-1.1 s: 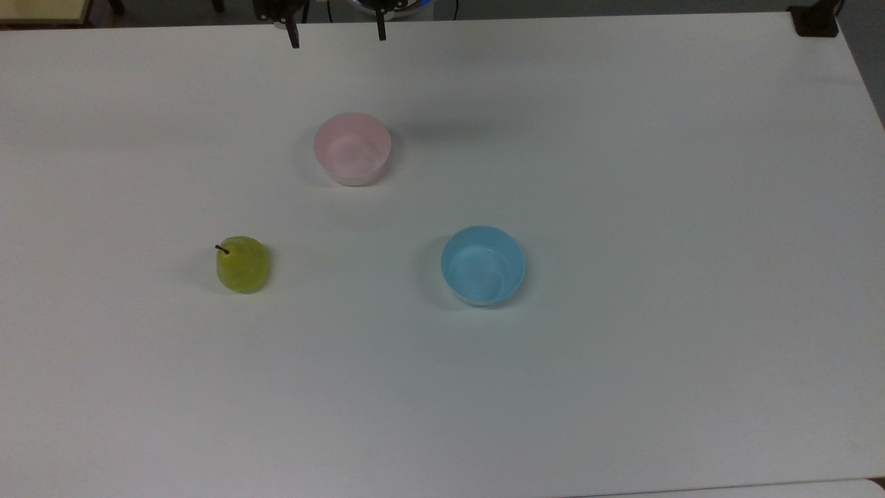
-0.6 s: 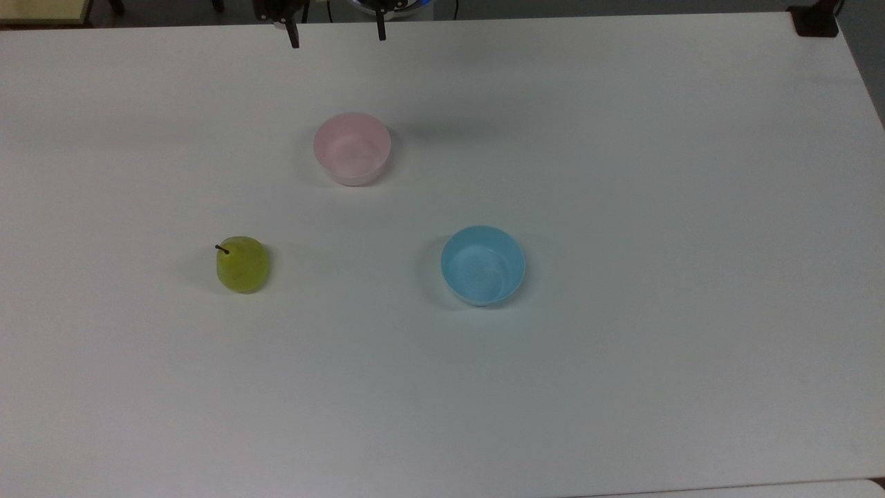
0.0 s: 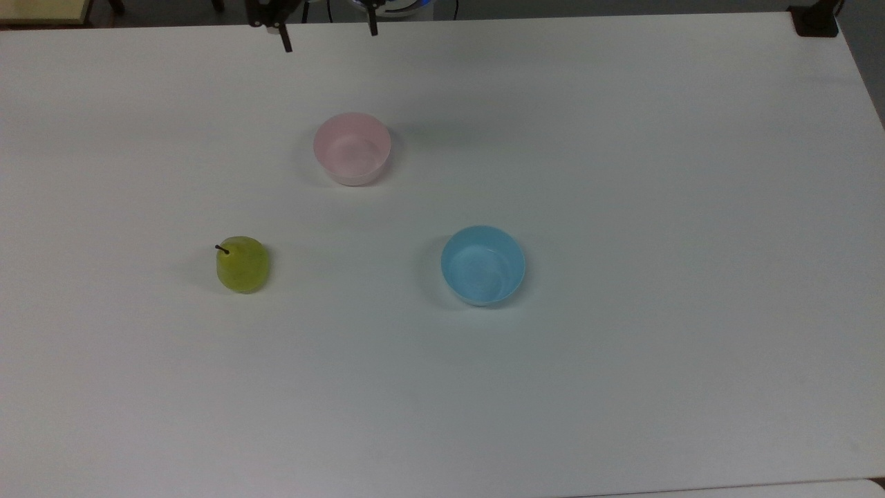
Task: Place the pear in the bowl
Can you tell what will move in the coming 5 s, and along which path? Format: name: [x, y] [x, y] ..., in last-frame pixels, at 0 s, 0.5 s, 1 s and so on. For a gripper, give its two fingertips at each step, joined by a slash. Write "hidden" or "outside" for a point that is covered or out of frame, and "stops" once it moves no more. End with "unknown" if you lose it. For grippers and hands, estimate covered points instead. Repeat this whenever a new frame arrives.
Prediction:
green pear: [243, 264] [243, 264] [243, 264] [243, 264] [243, 264] [243, 263] [236, 242] [244, 148] [300, 37] [342, 55] [354, 108]
gripper: [290, 45]/[367, 30] [213, 61]/[286, 39] [163, 138]/[237, 130] [188, 219]/[255, 226] [207, 259]/[272, 265] [221, 271]/[264, 274] [216, 254]/[259, 257] [216, 154]/[265, 157] [273, 31]/[324, 29] [321, 65]/[364, 60] [335, 120]/[375, 116]

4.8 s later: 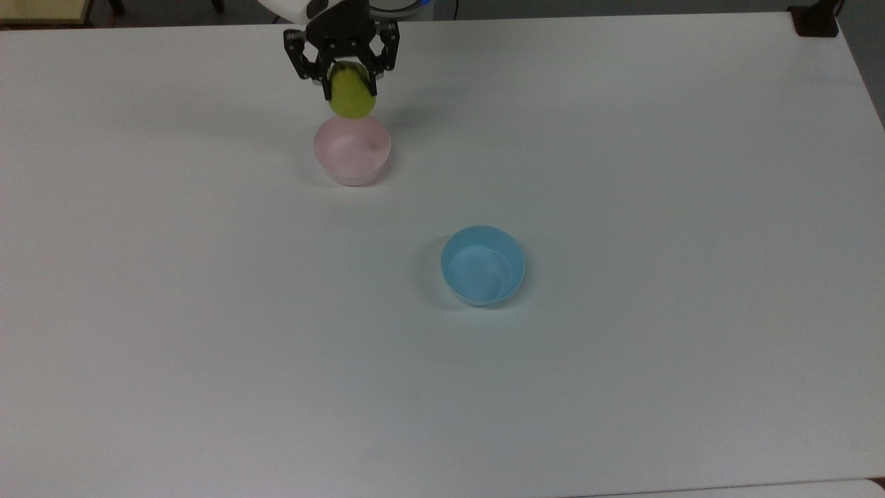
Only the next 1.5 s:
green pear: [351, 91] [359, 136] [360, 149] [355, 146]
gripper: [333, 100]/[373, 96] [342, 148]/[380, 143] [344, 158]/[381, 153] [322, 142]/[380, 135]

